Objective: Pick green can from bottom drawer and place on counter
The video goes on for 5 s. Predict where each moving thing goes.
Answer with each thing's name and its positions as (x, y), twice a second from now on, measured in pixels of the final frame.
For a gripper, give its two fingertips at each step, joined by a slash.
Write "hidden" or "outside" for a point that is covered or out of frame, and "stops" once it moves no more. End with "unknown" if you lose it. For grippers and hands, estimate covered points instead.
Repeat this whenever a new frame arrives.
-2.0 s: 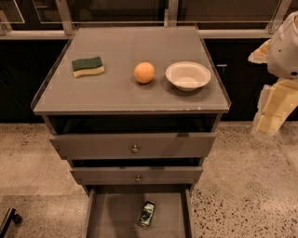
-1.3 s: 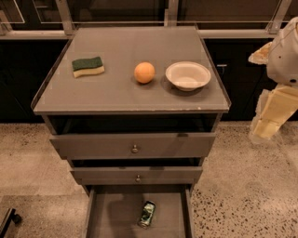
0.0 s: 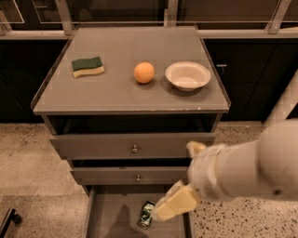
robot gripper with tan fingers: (152, 217)/(188, 145) (148, 222)/(185, 156) (151, 232)/(186, 174) (160, 229)/(194, 186) (159, 233)/(194, 197) (160, 229)/(195, 197) (162, 216)/(200, 196) (164, 209)/(202, 197) (163, 209)/(203, 194) (161, 208)/(201, 194) (159, 210)/(198, 193)

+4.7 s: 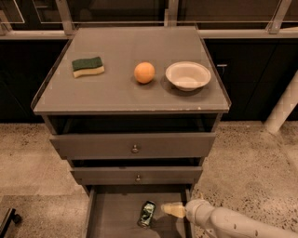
robot gripper with tan fingers: (162, 208)/(202, 194) (157, 212)/(196, 193) (153, 217)/(189, 194) (146, 222)/(181, 197) (138, 224)/(172, 201) (132, 225)/(165, 203) (133, 222)/(165, 202) (133, 221)/(166, 204) (132, 224)/(165, 210) (131, 224)/(164, 209) (127, 223)/(160, 208)

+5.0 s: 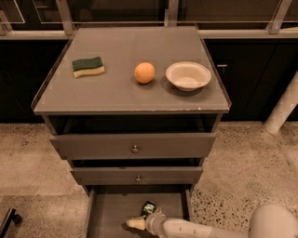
green can: (147, 214) (145, 215) (141, 216) (137, 218) (135, 220) (133, 221) (132, 221) (135, 221) (142, 219) stops
robot gripper with tan fingers: (127, 223)/(160, 208) (122, 225)/(155, 208) (122, 225)/(153, 209) (127, 219)/(144, 210) (129, 217)/(140, 211) (129, 217)/(138, 211) (130, 218)/(137, 212) (136, 217)/(140, 212) (147, 214)/(149, 211) stops

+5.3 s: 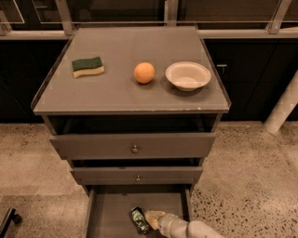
green can: (141, 220) (141, 220) (141, 220) (141, 219) (141, 220) (141, 220) (142, 219) (142, 218) (143, 216) (145, 213) (150, 207)
robot gripper with tan fingers: (145, 216)/(147, 212) (136, 219)/(154, 207) (129, 225)/(161, 206) (131, 225)/(164, 208) (133, 224)/(166, 208) (133, 225)/(166, 209) (129, 227)/(162, 211) (135, 223)/(156, 212) (138, 221)/(154, 213) (140, 218)/(155, 212) (144, 213)/(160, 206)

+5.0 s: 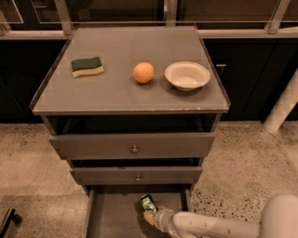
green can: (150, 207) (160, 207) (170, 212) (172, 208) (175, 198) (176, 193) (177, 188) (166, 177) (143, 159) (127, 146) (125, 147)
robot gripper with tan fingers: (144, 213)/(160, 206) (154, 216)/(170, 207) (165, 222)/(180, 212) (166, 218)/(181, 208) (170, 209)/(185, 196) (172, 205)/(186, 190) (173, 201)/(188, 184) (163, 190)/(176, 172) (143, 173)/(152, 150) (129, 161)/(135, 136) (127, 162)/(132, 137)

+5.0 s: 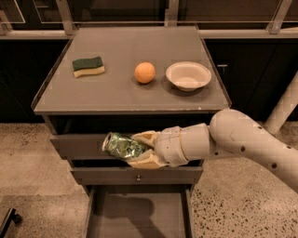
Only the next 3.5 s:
green can: (125, 147) (117, 137) (107, 113) (98, 93) (100, 84) (103, 80) (103, 80) (102, 86)
robot gripper with tan fingers: (127, 162)/(132, 137) (121, 151)/(125, 126) (113, 126)/(115, 99) (104, 105)/(105, 80) (105, 94)/(107, 71) (108, 91)/(110, 69) (107, 91)/(109, 69) (107, 97)/(108, 74)

